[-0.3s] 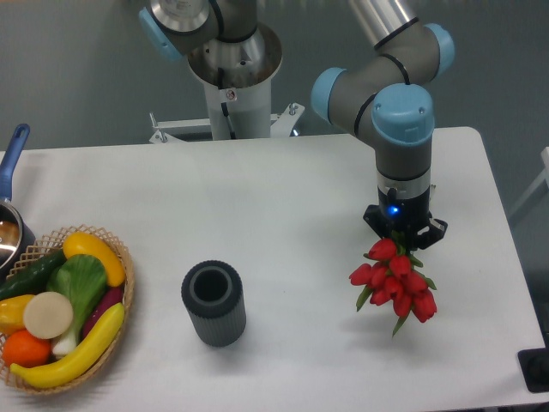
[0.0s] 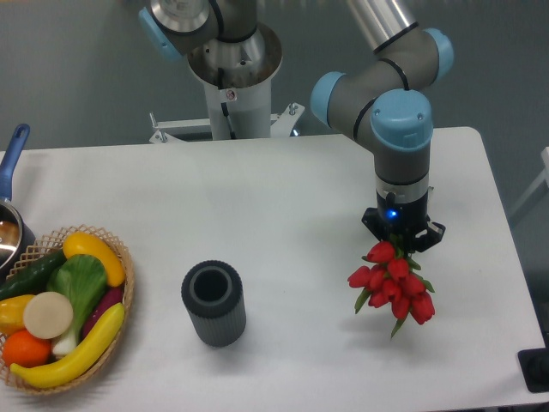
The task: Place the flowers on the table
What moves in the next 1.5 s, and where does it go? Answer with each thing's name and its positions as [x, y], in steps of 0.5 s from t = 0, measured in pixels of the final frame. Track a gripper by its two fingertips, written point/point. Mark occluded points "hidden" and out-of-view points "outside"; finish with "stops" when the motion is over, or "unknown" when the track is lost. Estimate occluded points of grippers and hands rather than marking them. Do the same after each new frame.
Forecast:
red tulip bouquet: [397, 278] [388, 288] [380, 299] [373, 310]
robot gripper: [396, 250]/[409, 253] [389, 261]/[401, 265] [381, 263]/[410, 272] [373, 264]/[418, 279]

